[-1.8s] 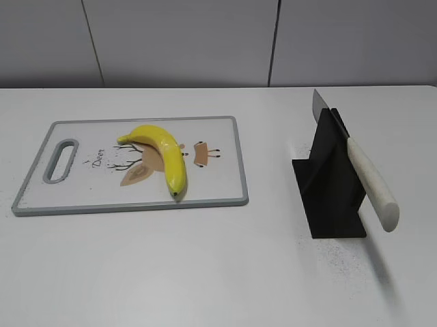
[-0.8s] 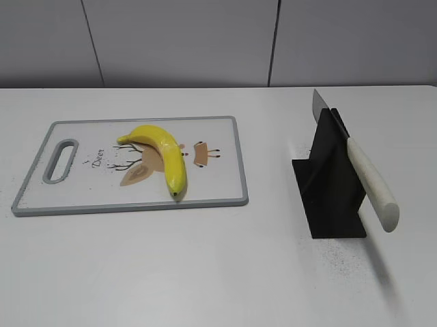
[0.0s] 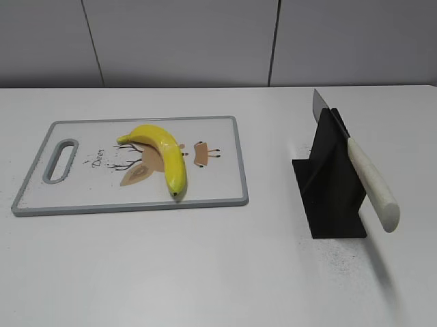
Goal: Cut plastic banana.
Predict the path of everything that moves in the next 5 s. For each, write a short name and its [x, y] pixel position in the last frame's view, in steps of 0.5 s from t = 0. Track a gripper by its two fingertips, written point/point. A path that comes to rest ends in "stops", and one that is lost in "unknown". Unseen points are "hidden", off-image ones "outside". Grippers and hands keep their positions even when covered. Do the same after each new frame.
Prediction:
knife with white handle: [352, 153] [352, 153] [352, 153] [353, 154] [359, 124] [370, 70] [349, 41] [303, 32] [221, 58] [195, 83] [193, 92]
robot's left gripper: outside outside outside outside outside outside outside outside [9, 10]/[21, 51] [106, 54]/[102, 92] [116, 93]/[114, 107]
robot's right gripper: outside outside [367, 172]/[417, 174] [363, 212]/[379, 214] [363, 198]/[380, 200] [378, 128]/[396, 130] [372, 51]/[388, 50] [335, 70]/[345, 65] [281, 80]/[283, 72] [260, 97]/[259, 87] [253, 107]/[252, 98]

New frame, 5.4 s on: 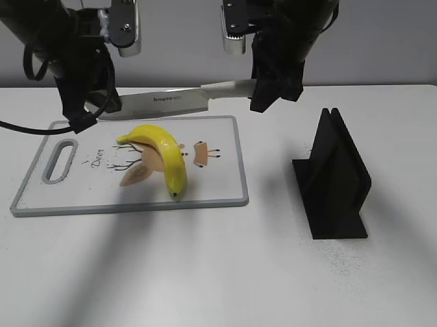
knife with white handle: [191, 99] [193, 126] [194, 125] [196, 102] [199, 106] [210, 76] [247, 39] [307, 55] [359, 96] [385, 120] [386, 122]
robot's left gripper: [121, 107]/[121, 108] [144, 160]/[144, 160] [136, 138]/[136, 138] [128, 110]/[128, 110] [146, 74]/[150, 110] [90, 55]/[113, 84] outside/[23, 106] outside outside outside outside
robot's right gripper: [254, 108]/[253, 100] [253, 160]/[251, 153] [250, 138]/[249, 130] [251, 115]/[250, 106] [252, 116]/[251, 108] [258, 98]/[261, 90] [275, 50]/[285, 46] [327, 90]/[341, 88] [381, 155]/[399, 156] [400, 173]/[419, 176] [395, 177]/[413, 180]

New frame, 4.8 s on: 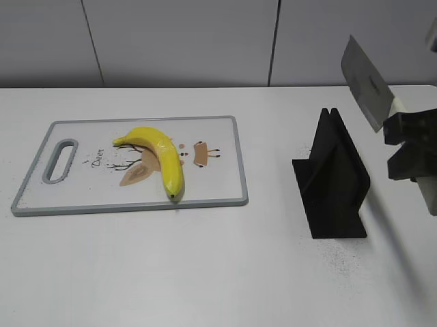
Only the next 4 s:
knife with white handle: [389, 119] [379, 128] [371, 138] [363, 149] [355, 159] stops
robot's right gripper: [400, 172]/[418, 176] [386, 184]/[404, 186] [382, 181]/[399, 182] [371, 198]/[388, 199] [352, 208]/[407, 213] [425, 214]/outside outside outside outside

